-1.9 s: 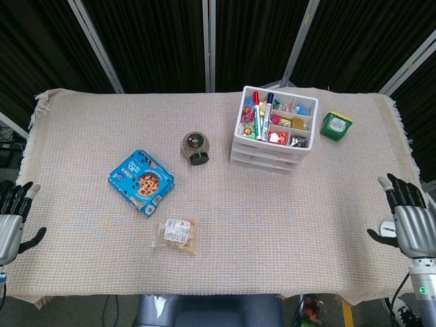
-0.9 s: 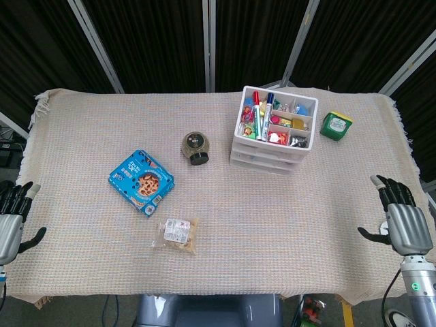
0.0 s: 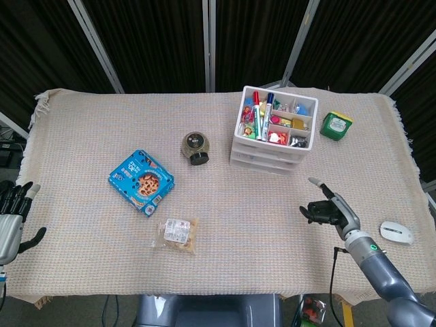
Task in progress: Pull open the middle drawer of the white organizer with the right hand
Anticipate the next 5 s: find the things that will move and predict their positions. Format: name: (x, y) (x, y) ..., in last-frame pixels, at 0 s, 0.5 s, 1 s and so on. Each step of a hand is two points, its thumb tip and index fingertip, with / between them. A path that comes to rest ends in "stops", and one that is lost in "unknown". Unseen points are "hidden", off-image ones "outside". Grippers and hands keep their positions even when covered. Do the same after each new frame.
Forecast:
right hand: (300, 208)/(310, 179) (285, 201)/(295, 178) (266, 194)/(274, 175) (257, 186)/(263, 172) (254, 179)/(260, 169) (254, 173)/(260, 166) (255, 169)/(263, 163) (255, 166)/(262, 159) (253, 168)/(258, 161) (257, 172)/(261, 166) (262, 177)/(265, 170)

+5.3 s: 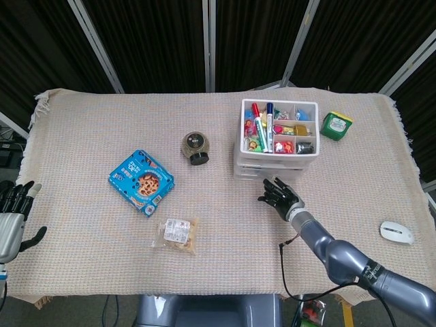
clear plastic drawer: (270, 157) (274, 161) (276, 166) (278, 169) (279, 172) stops
right hand: (265, 180)/(269, 174) (272, 185)/(275, 178) (276, 191)/(279, 184) (277, 198)/(279, 189) (278, 204)/(284, 192) (288, 206)/(303, 190) (309, 200)/(329, 179) (330, 190)/(354, 161) (337, 207)/(343, 178) (319, 207)/(320, 180) (307, 207)/(305, 181)

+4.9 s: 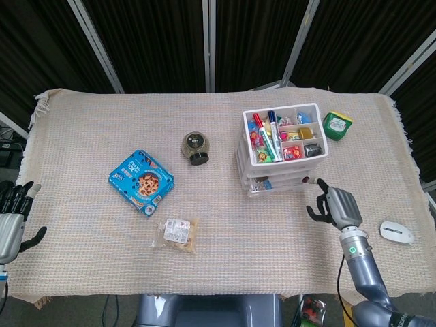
clear plastic drawer: (279, 173) (279, 173) (279, 174) (281, 182) (283, 192) stops
small white round piece: hidden hidden hidden (289, 181) (292, 191) stops
right hand: (308, 207)/(307, 181) (301, 206)/(301, 183) (294, 206)/(296, 185) (296, 209)/(296, 194) (300, 219)/(300, 205) (300, 221)/(299, 205) (297, 217)/(296, 194) (295, 206)/(296, 187) (290, 203)/(290, 186) (288, 202)/(288, 188) (288, 198)/(288, 190)

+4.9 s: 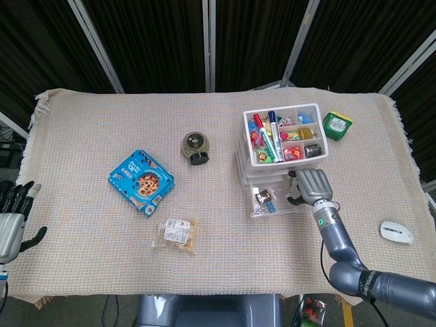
small white round piece: (292, 194) (292, 194) (291, 194) (291, 191) (302, 187) (331, 194) (368, 213) (374, 223) (386, 229) (392, 233) (397, 232)
right hand: (288, 198)/(288, 190) (289, 198)/(290, 191) (290, 196)/(290, 192) (291, 195)/(291, 190) (302, 191)/(302, 186) (330, 198)/(332, 192) (366, 217)/(369, 211) (371, 228)/(374, 221) (384, 233)/(386, 227) (390, 238)/(393, 231) (394, 236)/(398, 230)

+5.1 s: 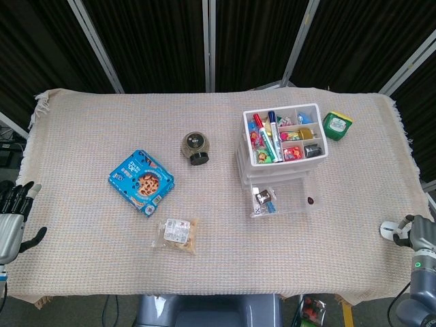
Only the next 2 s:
right hand: (395, 235)/(399, 229) (398, 236)/(402, 230) (400, 234)/(404, 228) (401, 236)/(406, 227) (400, 234)/(420, 202)

